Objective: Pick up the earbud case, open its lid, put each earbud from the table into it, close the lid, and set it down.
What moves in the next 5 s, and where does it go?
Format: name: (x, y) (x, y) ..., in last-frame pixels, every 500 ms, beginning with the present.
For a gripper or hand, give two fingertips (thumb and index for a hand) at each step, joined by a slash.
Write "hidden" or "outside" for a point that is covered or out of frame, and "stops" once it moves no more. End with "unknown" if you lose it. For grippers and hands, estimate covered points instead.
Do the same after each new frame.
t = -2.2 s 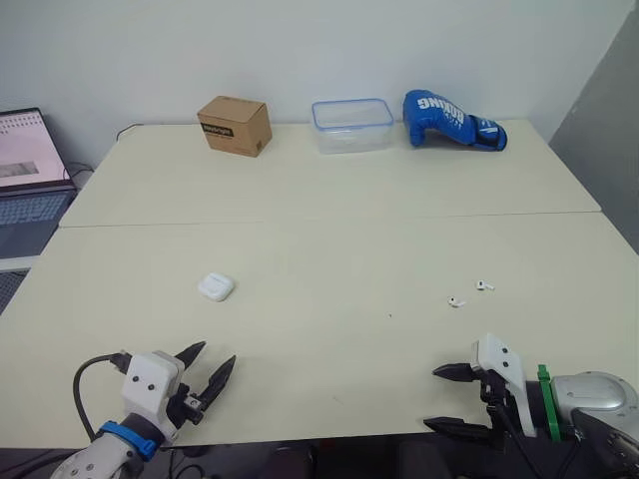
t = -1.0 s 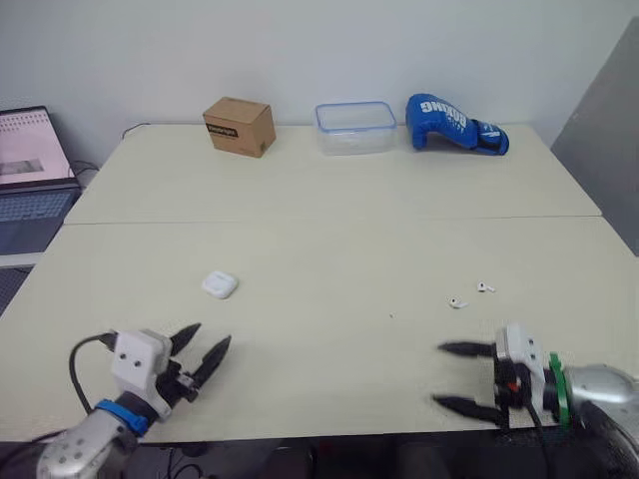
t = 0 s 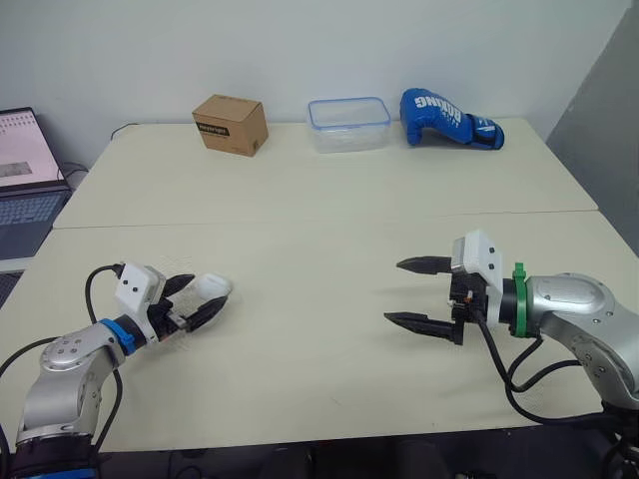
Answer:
white earbud case: (217, 287) (217, 287) (218, 288) (220, 290) (231, 281) (280, 242) (340, 243) (365, 244) (367, 240) (368, 240) (368, 251)
left gripper: (195, 275)/(228, 296) (204, 279)/(236, 299) (212, 280)/(240, 298) (215, 281)/(239, 297) (226, 270)/(247, 288) (277, 226)/(295, 255) (343, 222)/(351, 262) (370, 222)/(375, 264) (372, 218)/(376, 260) (370, 217)/(373, 259) (352, 227)/(357, 269)
right gripper: (396, 264)/(383, 314) (400, 259)/(387, 308) (402, 263)/(390, 312) (404, 268)/(392, 317) (405, 268)/(393, 314) (404, 255)/(389, 284) (377, 249)/(365, 257) (357, 244)/(350, 245) (357, 244)/(350, 245) (358, 246)/(351, 248) (361, 254)/(355, 262)
human hand: outside (47, 211)/(64, 207) outside outside outside (28, 192)/(39, 190) (20, 178)/(31, 181) outside outside outside outside

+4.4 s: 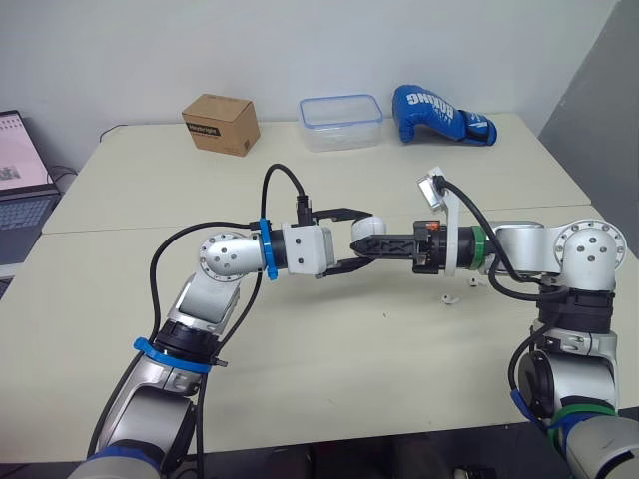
white earbud case: (368, 237) (368, 249) (368, 261) (367, 272) (357, 277) (349, 278) (346, 278) (347, 277) (341, 267) (332, 249) (336, 242)
left gripper: (373, 215)/(376, 257) (356, 225)/(360, 267) (338, 236)/(344, 277) (321, 246)/(329, 287) (331, 261)/(336, 294) (338, 267)/(341, 296) (341, 267)/(345, 292) (342, 267)/(348, 287) (335, 258)/(340, 277) (326, 242)/(331, 258) (329, 237)/(335, 253)
right gripper: (357, 244)/(350, 245) (361, 252)/(354, 259) (364, 260)/(358, 273) (367, 267)/(361, 287) (359, 268)/(354, 290) (352, 269)/(348, 292) (350, 270)/(346, 293) (350, 268)/(347, 295) (355, 259)/(351, 291) (368, 250)/(362, 279) (368, 243)/(359, 270)

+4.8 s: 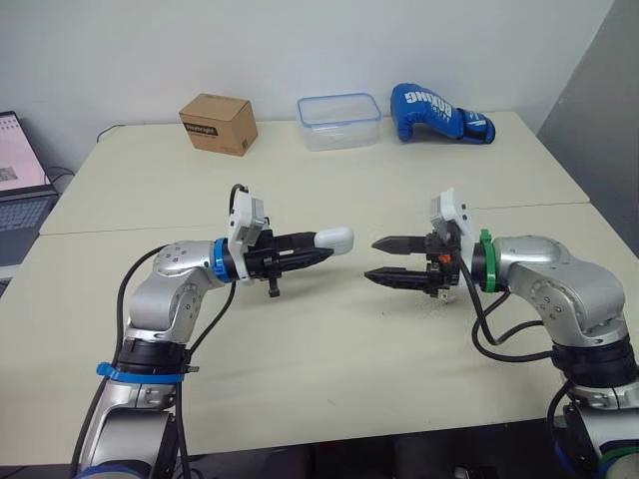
white earbud case: (334, 242) (337, 244) (340, 246) (343, 252) (339, 250) (333, 242) (333, 240) (335, 240) stops
left gripper: (327, 236)/(333, 251) (330, 238)/(336, 254) (333, 241)/(339, 257) (337, 250)/(343, 266) (332, 248)/(339, 264) (327, 240)/(334, 255) (327, 238)/(334, 253) (329, 239)/(336, 255) stops
right gripper: (371, 245)/(363, 273) (362, 238)/(353, 266) (352, 231)/(343, 258) (349, 223)/(339, 249) (353, 223)/(346, 250) (412, 247)/(411, 278) (438, 268)/(441, 298) (445, 281)/(449, 310) (441, 286)/(444, 311) (440, 290)/(443, 310) (439, 295)/(442, 311)

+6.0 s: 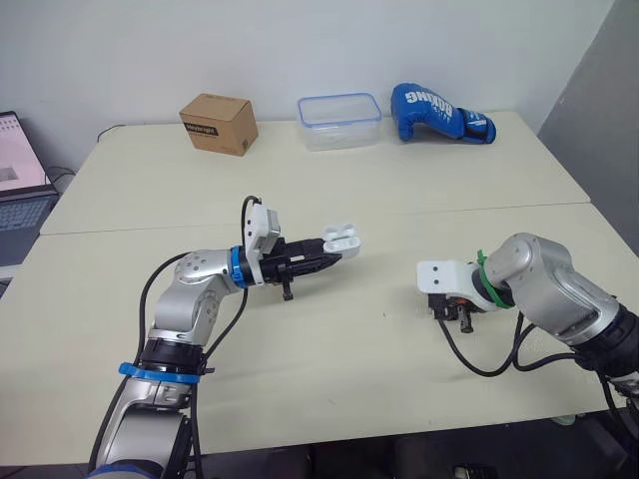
white earbud case: (341, 242) (340, 243) (340, 243) (339, 244) (339, 244) (339, 244) (336, 239) (333, 230) (332, 224) (334, 220) (334, 216)
white earbud: hidden hidden hidden hidden hidden hidden hidden hidden (336, 203) (323, 207) (322, 207)
left gripper: (335, 241)/(342, 255) (334, 242)/(341, 257) (334, 242)/(341, 257) (333, 243)/(340, 258) (333, 243)/(340, 258) (333, 243)/(340, 258) (330, 238)/(338, 252) (327, 229)/(334, 244) (327, 223)/(334, 237) (329, 219)/(335, 233) (329, 214)/(335, 229)
right gripper: (436, 306)/(438, 315) (447, 306)/(449, 315) (450, 303)/(452, 312) (454, 307)/(456, 316) (455, 308)/(457, 317) (454, 305)/(456, 314) (425, 274)/(423, 282) (377, 226)/(370, 233) (337, 200)/(327, 206) (324, 204)/(314, 210) (323, 205)/(312, 211)

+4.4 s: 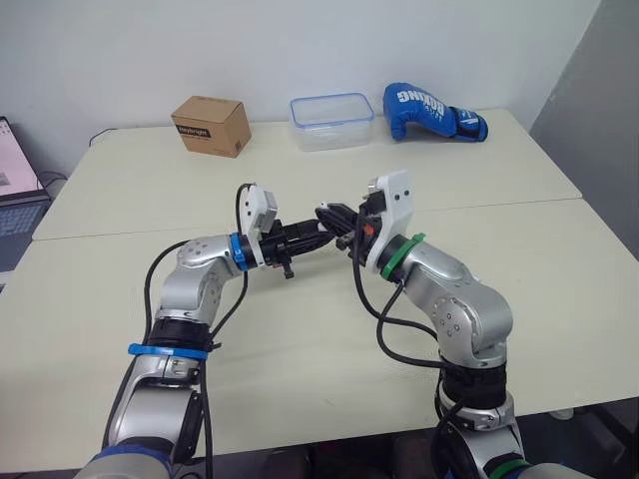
white earbud case: (333, 221) (334, 217) (334, 216) (332, 213) (332, 212) (332, 210) (327, 218) (340, 235) (344, 239) stops
white earbud: (323, 207) (321, 208) (323, 207) (323, 206) (322, 207) (321, 207) (318, 217) (330, 236) (335, 242) stops
left gripper: (329, 220)/(335, 234) (329, 215)/(335, 230) (329, 214)/(335, 229) (326, 212)/(333, 227) (326, 211)/(333, 226) (325, 210)/(332, 225) (321, 217)/(328, 232) (332, 233)/(339, 249) (337, 238)/(344, 254) stops
right gripper: (324, 204)/(315, 210) (323, 206)/(312, 212) (323, 205)/(313, 211) (324, 203)/(315, 209) (327, 204)/(302, 214) (337, 200)/(305, 213) (407, 208)/(389, 236) (457, 250)/(452, 280) (460, 259)/(464, 287) (462, 267)/(467, 294) (463, 270)/(467, 289)

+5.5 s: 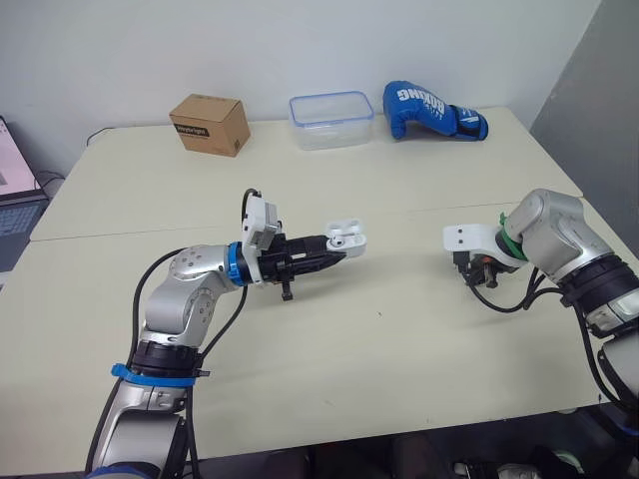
white earbud case: (345, 239) (346, 238) (346, 238) (346, 238) (346, 237) (345, 237) (344, 235) (341, 233) (337, 231) stops
white earbud: (336, 242) (337, 242) (337, 242) (337, 241) (337, 241) (336, 239) (335, 237) (332, 234) (329, 232) stops
white earbud: (471, 278) (460, 296) (458, 311) (458, 314) (459, 315) (461, 316) (438, 293) (399, 253) (360, 214) (355, 214) (350, 214)
left gripper: (338, 238)/(346, 254) (339, 238)/(347, 254) (339, 238)/(347, 254) (339, 238)/(347, 254) (339, 237)/(346, 253) (338, 236)/(346, 252) (337, 234)/(344, 250) (334, 232)/(341, 247) (332, 230)/(337, 243) stops
right gripper: (464, 273)/(467, 284) (457, 291)/(460, 301) (456, 305)/(459, 315) (455, 303)/(461, 321) (455, 305)/(461, 322) (457, 309)/(461, 320) (436, 287)/(436, 295) (399, 248)/(394, 255) (362, 209)/(352, 216) (357, 209)/(347, 216) (352, 209)/(342, 217)

